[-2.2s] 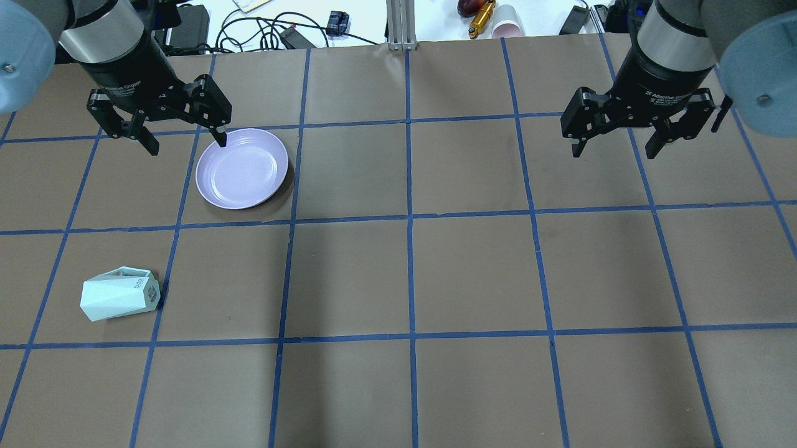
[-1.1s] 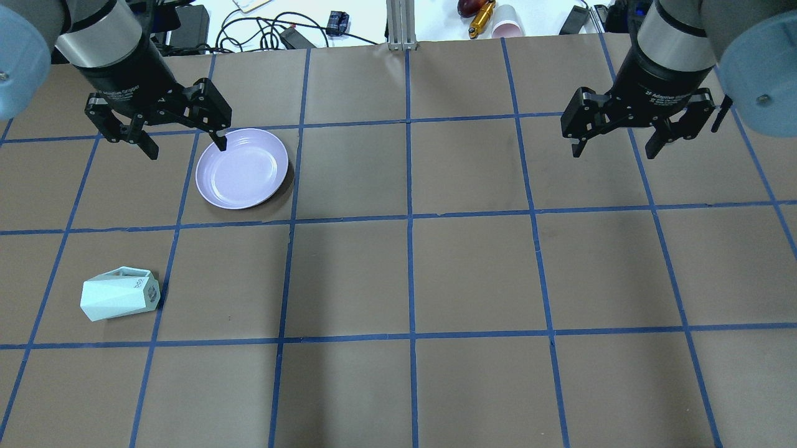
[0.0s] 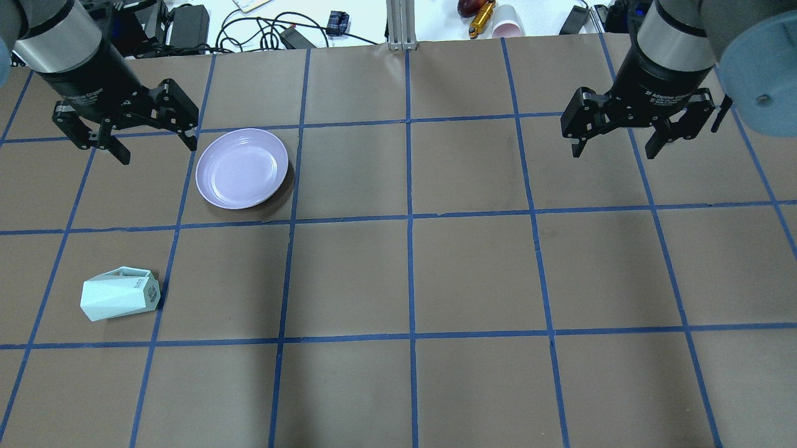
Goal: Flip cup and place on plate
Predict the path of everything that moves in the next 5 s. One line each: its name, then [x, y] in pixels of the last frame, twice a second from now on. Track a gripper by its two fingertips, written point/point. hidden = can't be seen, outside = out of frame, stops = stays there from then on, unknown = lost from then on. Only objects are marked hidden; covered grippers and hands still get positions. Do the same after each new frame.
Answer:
robot's left gripper: [131, 159]/[193, 147] [80, 170]/[141, 153] [24, 185]/[83, 168] [2, 209]/[58, 192] [6, 241]/[52, 221] [12, 264]/[51, 244] [29, 276]/[63, 257] [50, 290]/[80, 271] [76, 298]/[102, 278] [89, 303]/[112, 282] [106, 298]/[119, 284]

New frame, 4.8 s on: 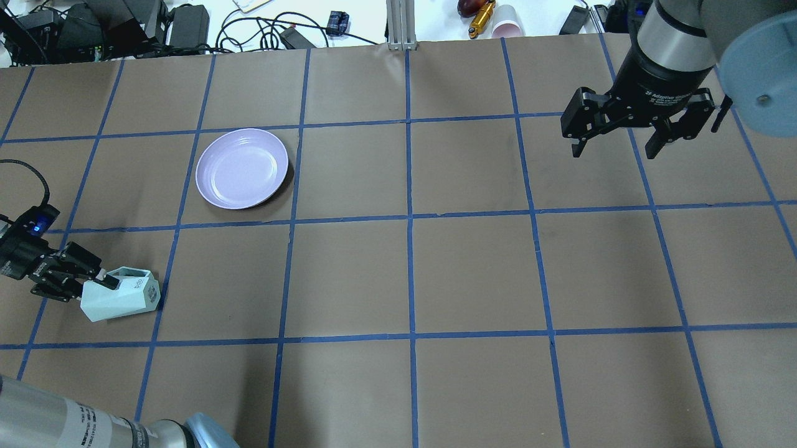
mint green faceted cup: [120, 294] [114, 293] [97, 285] [79, 261] [55, 210] [102, 180] [159, 153] [200, 140] [221, 147] [232, 151] [234, 153]
robot's left gripper: [100, 301]/[117, 284] [105, 292]/[116, 281] [99, 273]/[102, 270] [86, 246]/[89, 244] [63, 191]/[67, 189] [126, 149]/[130, 149] [182, 131]/[187, 132] [225, 134]/[229, 135] [243, 142]/[246, 143] [247, 148]/[252, 149] [231, 140]/[257, 147]

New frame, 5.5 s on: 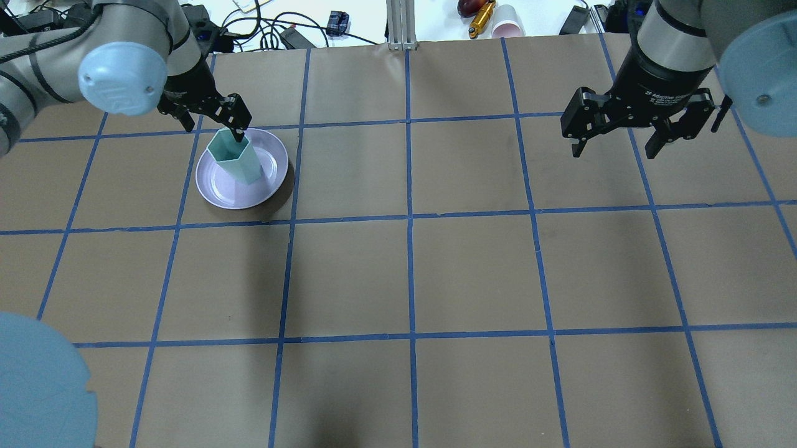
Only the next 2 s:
robot's left gripper: [192, 128]/[238, 137] [154, 120]/[207, 123] [159, 120]/[218, 114] [192, 125]/[251, 122] [187, 128]/[245, 129]

